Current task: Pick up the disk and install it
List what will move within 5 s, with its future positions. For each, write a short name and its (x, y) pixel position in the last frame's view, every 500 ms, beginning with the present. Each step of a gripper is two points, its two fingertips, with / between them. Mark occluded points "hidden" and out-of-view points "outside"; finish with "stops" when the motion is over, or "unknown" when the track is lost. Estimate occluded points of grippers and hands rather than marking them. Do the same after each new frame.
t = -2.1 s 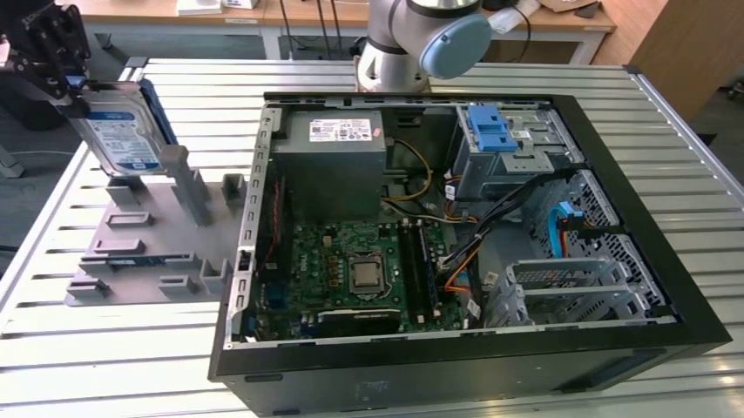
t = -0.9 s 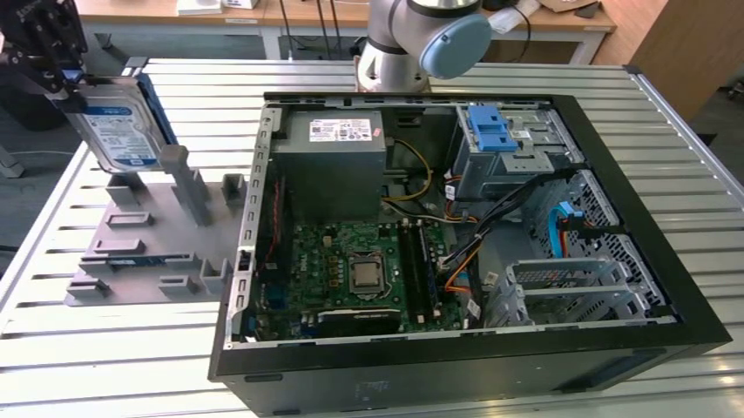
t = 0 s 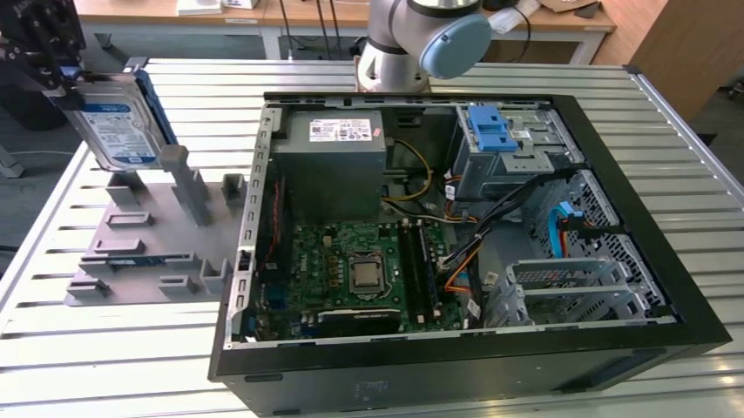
hard disk in blue caddy: (122, 121) (121, 119) (119, 117) (119, 115) (117, 113) (116, 111) (114, 109) (112, 106) (111, 103) (109, 100) (108, 97)
gripper: (85, 96)/(76, 110) (84, 94)/(74, 108) (83, 92)/(73, 106) (82, 90)/(72, 104) (81, 88)/(71, 102) (79, 86)/(69, 100) (78, 84)/(68, 98) (76, 81)/(65, 94) (74, 77)/(63, 91) (72, 74)/(61, 88) (70, 71)/(59, 85)

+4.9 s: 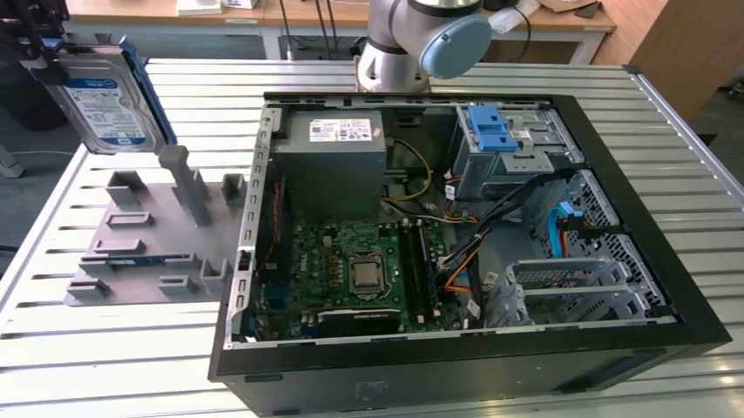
hard disk in blue caddy: (108, 98) (106, 95) (104, 92) (103, 89) (101, 86) (100, 83) (98, 80) (96, 76) (94, 72) (92, 68) (90, 64)
gripper: (70, 72)/(59, 85) (68, 68)/(57, 82) (66, 65)/(55, 78) (64, 61)/(53, 75) (62, 58)/(51, 71) (60, 55)/(48, 68) (58, 51)/(46, 64) (55, 46)/(43, 60) (52, 41)/(40, 55) (49, 36)/(36, 49) (46, 31)/(33, 44)

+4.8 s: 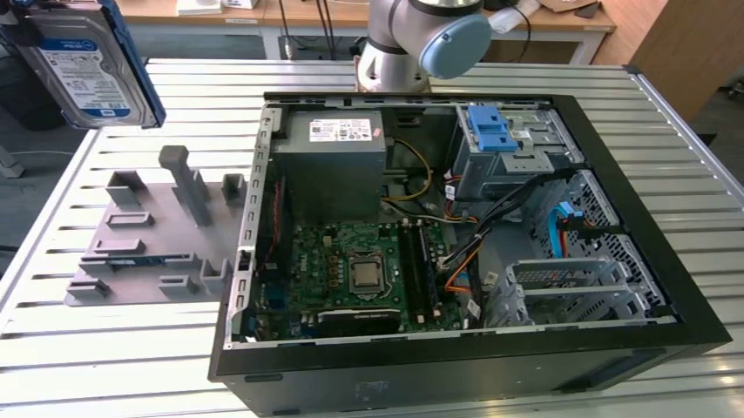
hard disk in blue caddy: (91, 66) (88, 62) (86, 57) (84, 53) (81, 49) (79, 45) (77, 41) (74, 36) (72, 31) (70, 26) (68, 24)
gripper: (47, 33)/(34, 46) (44, 28)/(31, 41) (41, 22)/(27, 35) (37, 17)/(24, 30) (34, 11)/(20, 24) (31, 6)/(17, 19) outside/(13, 12) outside/(9, 7) outside/(5, 0) outside outside

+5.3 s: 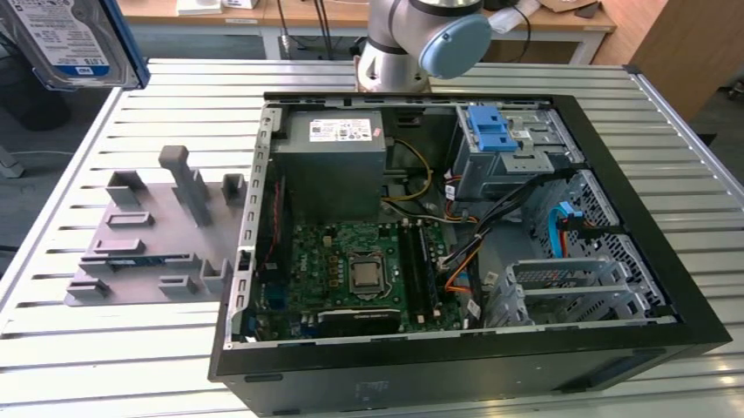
hard disk in blue caddy: (67, 22) (67, 22) (68, 24) (69, 27) (74, 29) (82, 32) (90, 35) (96, 38) (100, 40) (104, 42) (108, 44)
gripper: outside outside outside outside outside outside outside outside/(25, 2) outside/(31, 5) outside/(34, 8) outside/(39, 9)

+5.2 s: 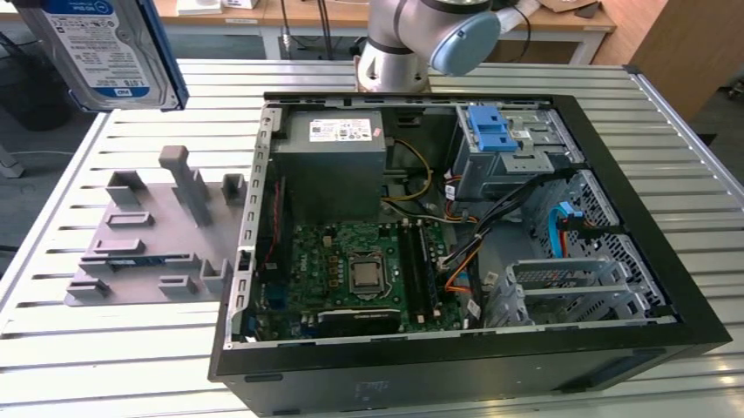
hard disk in blue caddy: (109, 45) (109, 45) (109, 45) (114, 46) (120, 46) (126, 46) (132, 46) (138, 46) (143, 46) (148, 46) (153, 46)
gripper: outside/(39, 9) outside/(39, 9) outside/(39, 9) outside/(45, 9) outside/(53, 10) outside/(61, 10) outside/(68, 11) outside/(76, 11) outside/(82, 11) outside/(88, 12) outside/(94, 12)

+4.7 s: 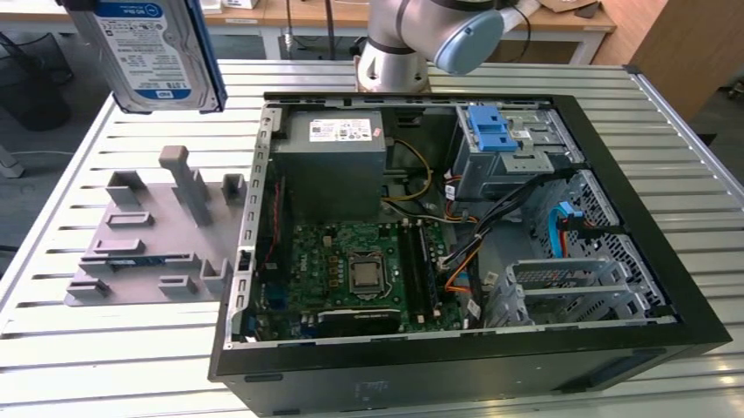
hard disk in blue caddy: (150, 46) (155, 46) (159, 46) (163, 46) (167, 46) (172, 46) (177, 46) (188, 48) (200, 48) (211, 48) (219, 49)
gripper: outside/(90, 12) outside/(97, 12) outside/(101, 12) outside/(106, 12) outside/(111, 12) outside/(117, 12) outside/(124, 12) outside/(137, 13) (161, 0)/(152, 14) (171, 1)/(163, 15) (180, 1)/(172, 15)

